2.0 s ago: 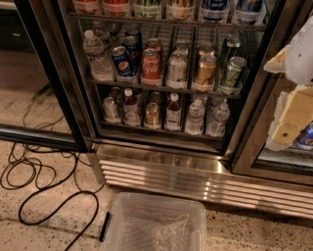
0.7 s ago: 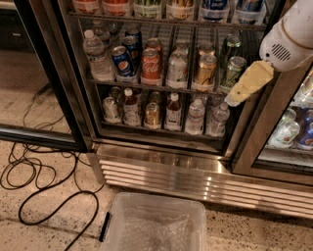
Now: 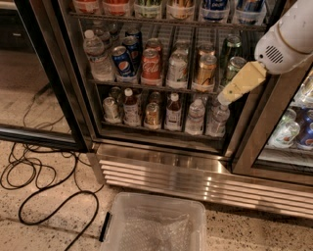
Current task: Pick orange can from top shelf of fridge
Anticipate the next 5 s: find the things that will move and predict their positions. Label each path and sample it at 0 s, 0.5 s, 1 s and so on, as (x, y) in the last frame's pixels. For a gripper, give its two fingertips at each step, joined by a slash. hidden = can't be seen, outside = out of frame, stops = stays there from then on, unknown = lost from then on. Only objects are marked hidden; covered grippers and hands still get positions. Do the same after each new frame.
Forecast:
robot gripper: (221, 101)/(224, 96) (193, 95)/(196, 90) (181, 96)/(184, 91) (173, 98)/(177, 92) (166, 97)/(170, 91) (163, 93)/(167, 88) (156, 91)/(160, 86) (147, 84)/(151, 79) (141, 74)/(146, 70) (137, 66)/(142, 62) (132, 57)/(137, 54)

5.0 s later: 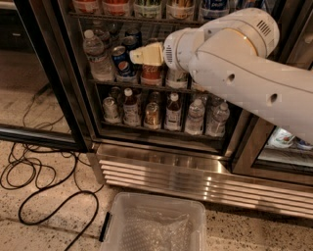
robot gripper: (132, 57)/(137, 54) (131, 53)/(136, 51) (132, 36)/(137, 34) (133, 18)/(138, 17) outside outside (124, 11)/(144, 7) (127, 17)/(149, 12) (133, 15)/(159, 10) (137, 11)/(166, 7) (142, 8)/(175, 6)

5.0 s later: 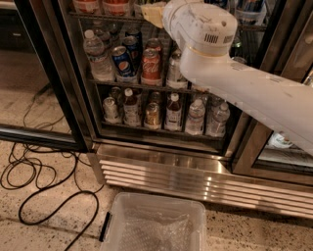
robot gripper: (142, 8)/(175, 6) (150, 4)/(186, 4) (154, 1)/(192, 2) (156, 0)/(195, 1) (158, 0)/(197, 0) (159, 0)/(198, 0) (159, 0)/(199, 0) (163, 0)/(197, 0) (169, 0)/(194, 0) stops

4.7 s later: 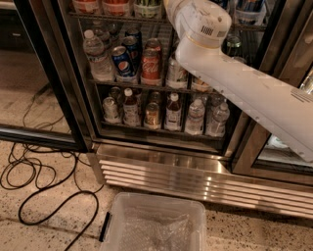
orange can: hidden hidden hidden hidden hidden (183, 0) (182, 0) (181, 2) (180, 12) (181, 20) (184, 32)
robot gripper: (169, 0)/(193, 0) (169, 0)/(194, 0) outside outside outside outside outside outside outside (167, 11)/(195, 15) (168, 21)/(197, 28)

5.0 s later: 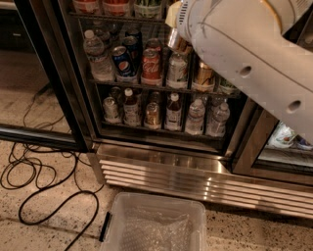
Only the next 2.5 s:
orange can: (184, 32) (176, 54) (166, 68) (159, 81) (158, 104) (151, 127)
robot gripper: (168, 21)/(197, 28) (158, 41)/(189, 51) (147, 55)/(181, 67) (140, 67)/(175, 80) (139, 93)/(174, 104) (132, 114)/(167, 127)

